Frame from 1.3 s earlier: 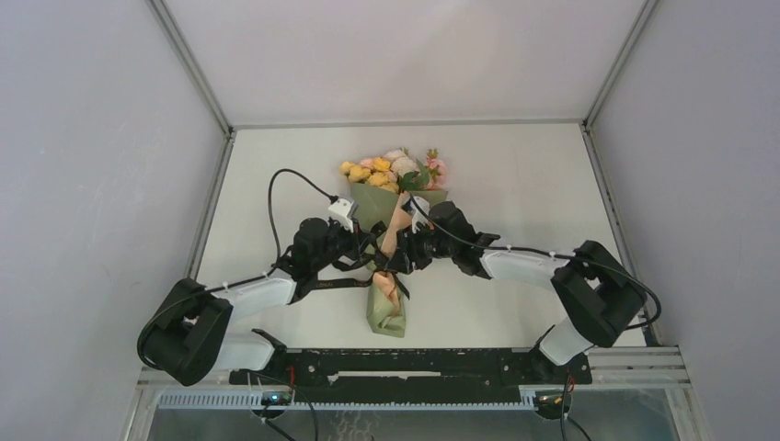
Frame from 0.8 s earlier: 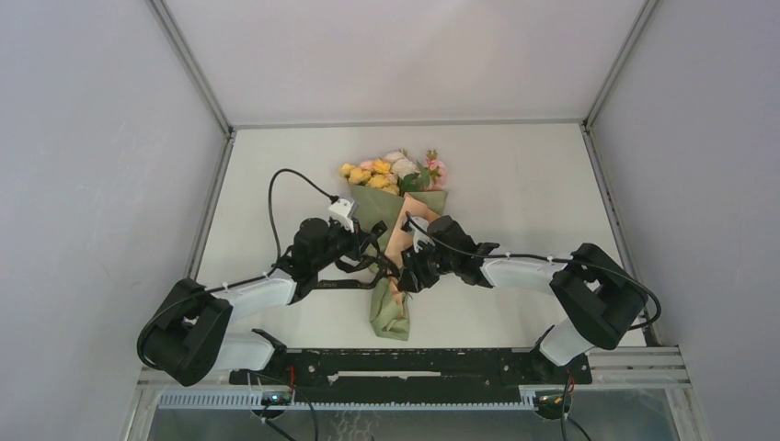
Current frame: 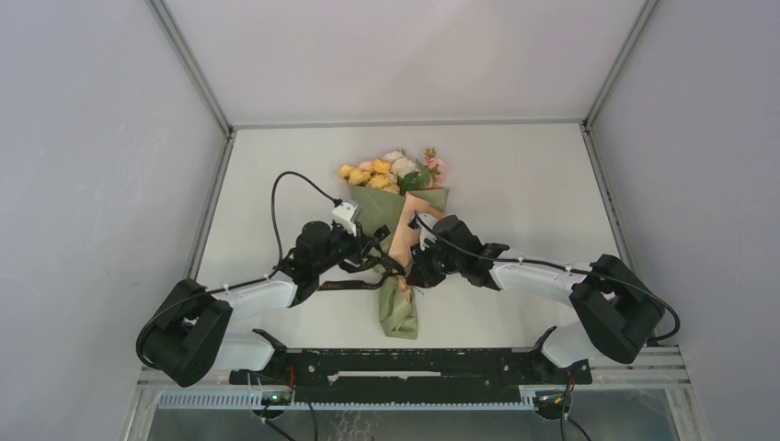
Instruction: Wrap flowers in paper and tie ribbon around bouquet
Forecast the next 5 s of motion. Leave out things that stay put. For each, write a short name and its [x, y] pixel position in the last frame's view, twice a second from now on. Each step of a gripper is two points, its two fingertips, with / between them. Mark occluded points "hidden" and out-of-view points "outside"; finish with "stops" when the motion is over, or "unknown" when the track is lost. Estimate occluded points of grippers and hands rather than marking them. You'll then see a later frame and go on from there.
black ribbon: [369, 268] [371, 268] [372, 268] [374, 269] [378, 271] [387, 276] [389, 277] [390, 277] [393, 276] [396, 275] [400, 276]
robot's left gripper: [378, 238]/[378, 238] [378, 239]/[378, 239] [379, 239]/[379, 239] [380, 239]/[380, 239] [368, 233]/[381, 243] [352, 245]/[354, 276] [353, 248]/[350, 273] [354, 249]/[349, 272] [350, 268]/[350, 268] [348, 268]/[348, 268] [347, 261]/[347, 261]
robot's right gripper: [408, 281]/[408, 280] [414, 286]/[417, 284] [422, 292]/[428, 288] [422, 292]/[422, 292] [430, 316]/[430, 316] [412, 259]/[424, 254] [382, 227]/[398, 222] [379, 230]/[396, 225] [385, 233]/[385, 233] [397, 230]/[397, 230] [434, 266]/[434, 266]

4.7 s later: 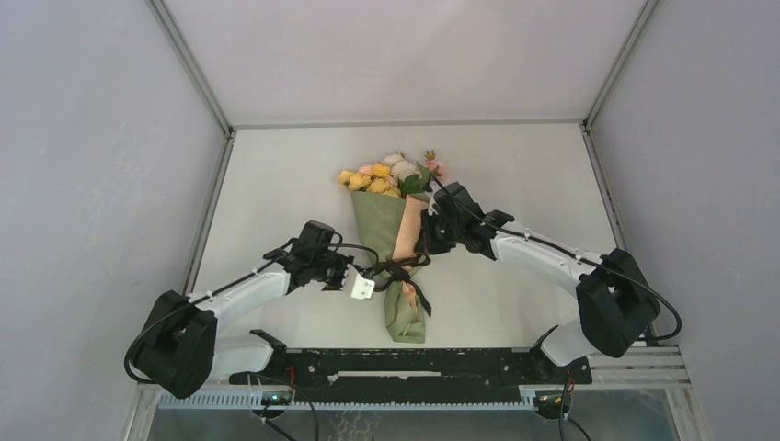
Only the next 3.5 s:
robot's left gripper: [350, 267]/[350, 267] [343, 262]/[343, 262] [332, 263]/[332, 263] [330, 262]/[330, 262] [327, 263]/[327, 263] [335, 270]/[335, 270] [343, 262]/[331, 289] [337, 254]/[342, 290]
robot's right gripper: [416, 249]/[416, 249] [440, 277]/[440, 277] [437, 278]/[437, 278] [440, 279]/[440, 279] [443, 281]/[443, 281] [441, 282]/[441, 282] [441, 258]/[454, 258] [488, 217]/[510, 223]

